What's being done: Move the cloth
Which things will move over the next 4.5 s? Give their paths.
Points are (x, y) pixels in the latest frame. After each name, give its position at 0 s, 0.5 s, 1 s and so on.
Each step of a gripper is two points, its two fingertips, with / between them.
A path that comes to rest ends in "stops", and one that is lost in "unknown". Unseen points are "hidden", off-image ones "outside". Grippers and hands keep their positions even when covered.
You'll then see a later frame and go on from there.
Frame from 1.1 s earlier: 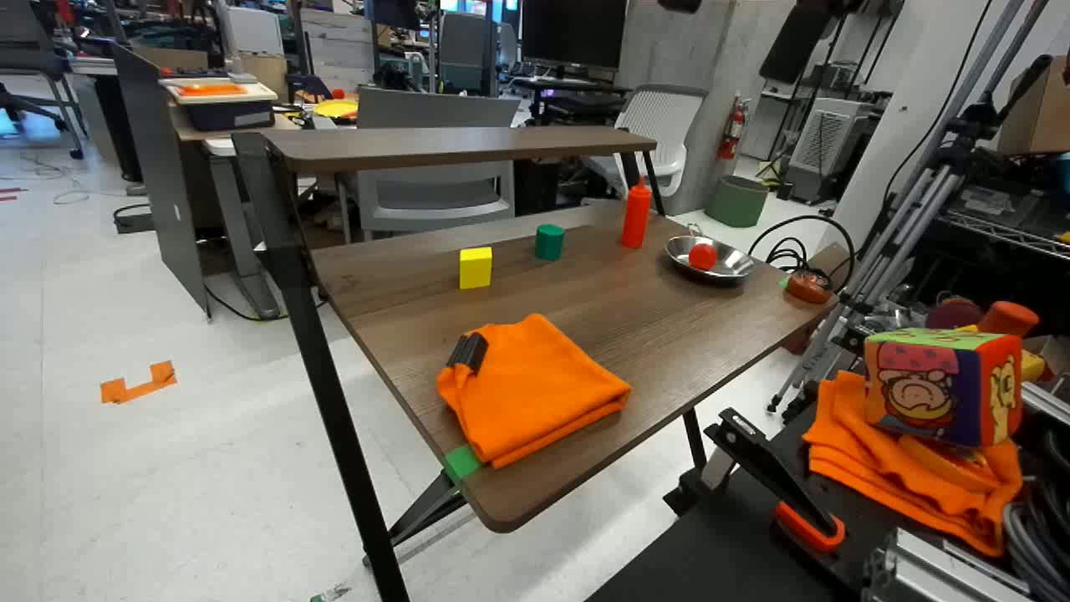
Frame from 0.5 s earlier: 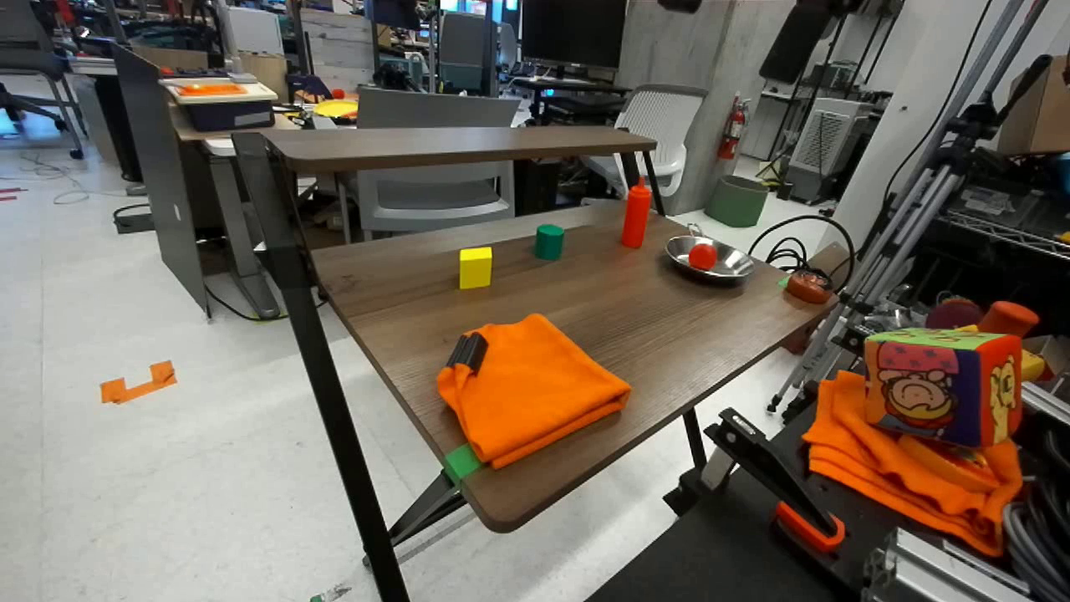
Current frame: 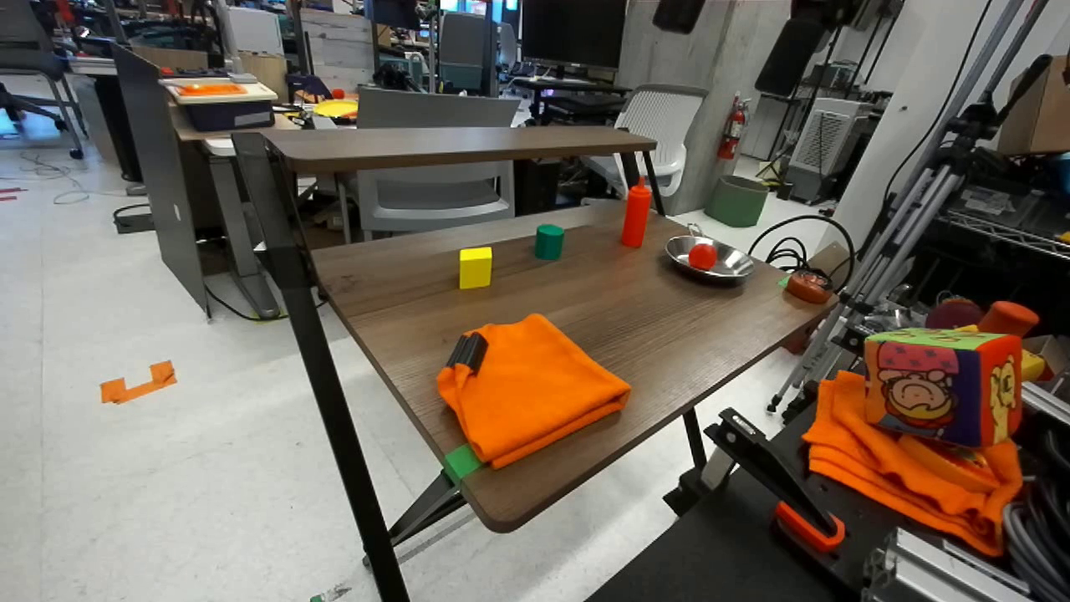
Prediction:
folded orange cloth: (530, 388) (530, 388) (530, 388) (530, 388) (530, 387) (530, 380) (607, 349) (686, 318) (705, 318) (679, 318)
gripper: (770, 90)/(680, 34) (697, 148)/(606, 132) (624, 239)/(541, 254) (566, 298)/(479, 330) (541, 344)/(453, 379) (551, 375)/(470, 407) (602, 339)/(532, 363) (699, 292)/(644, 332) (702, 271)/(656, 321) (662, 278)/(596, 312)

